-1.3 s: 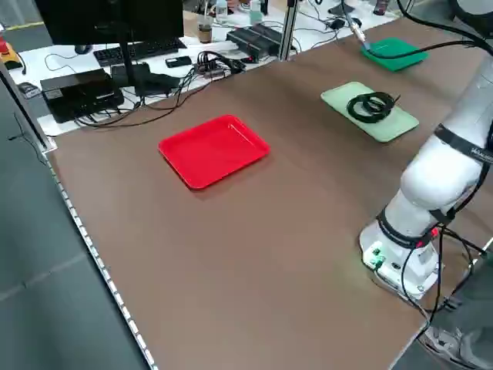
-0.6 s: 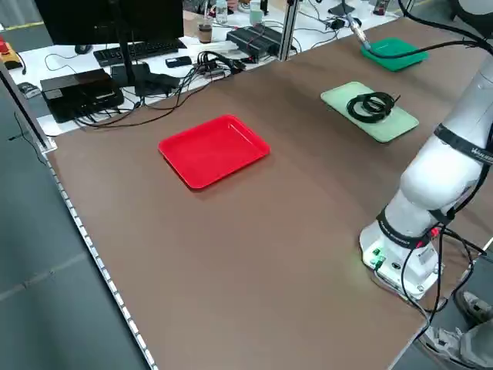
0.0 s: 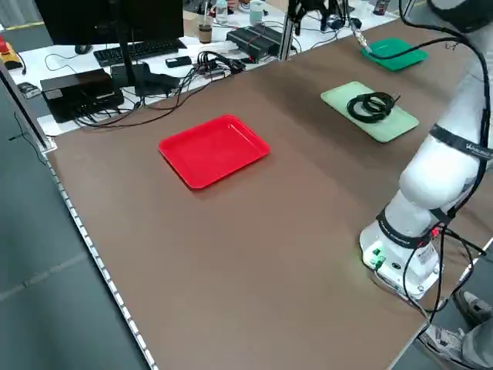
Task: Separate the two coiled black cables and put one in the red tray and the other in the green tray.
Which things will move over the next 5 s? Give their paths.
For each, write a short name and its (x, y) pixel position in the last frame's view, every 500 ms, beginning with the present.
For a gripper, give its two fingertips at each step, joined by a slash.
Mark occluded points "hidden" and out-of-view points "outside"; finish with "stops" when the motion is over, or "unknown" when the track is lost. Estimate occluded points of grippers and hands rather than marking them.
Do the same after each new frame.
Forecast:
large coiled black cable: (368, 108) (368, 108) (368, 108) (368, 108) (368, 108) (366, 104) (364, 99) (373, 82) (383, 66) (389, 59) (394, 52)
small coiled black cable: (379, 103) (379, 103) (379, 103) (379, 103) (379, 103) (376, 99) (371, 95) (379, 79) (388, 65) (392, 58) (396, 53)
black robot gripper: (297, 35)/(324, 30) (312, 58)/(338, 55) (326, 81)/(352, 79) (340, 105)/(365, 104) (348, 111)/(358, 110) (350, 105)/(357, 104) (350, 96)/(357, 96) (358, 78)/(365, 77) (366, 63)/(373, 62) (371, 56)/(379, 54) (375, 50)/(383, 48)

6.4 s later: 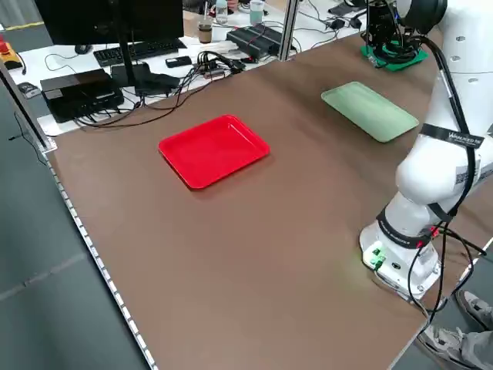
large coiled black cable: (395, 50) (376, 50) (356, 49) (331, 54) (286, 81) (241, 108) (220, 125) (215, 135) (210, 145) stops
black robot gripper: (375, 49)/(384, 47) (356, 47)/(364, 46) (337, 46)/(345, 44) (313, 50)/(320, 49) (267, 78)/(274, 77) (220, 107)/(228, 104) (204, 103)/(216, 100) (209, 79)/(228, 73) (213, 54)/(239, 47) outside outside

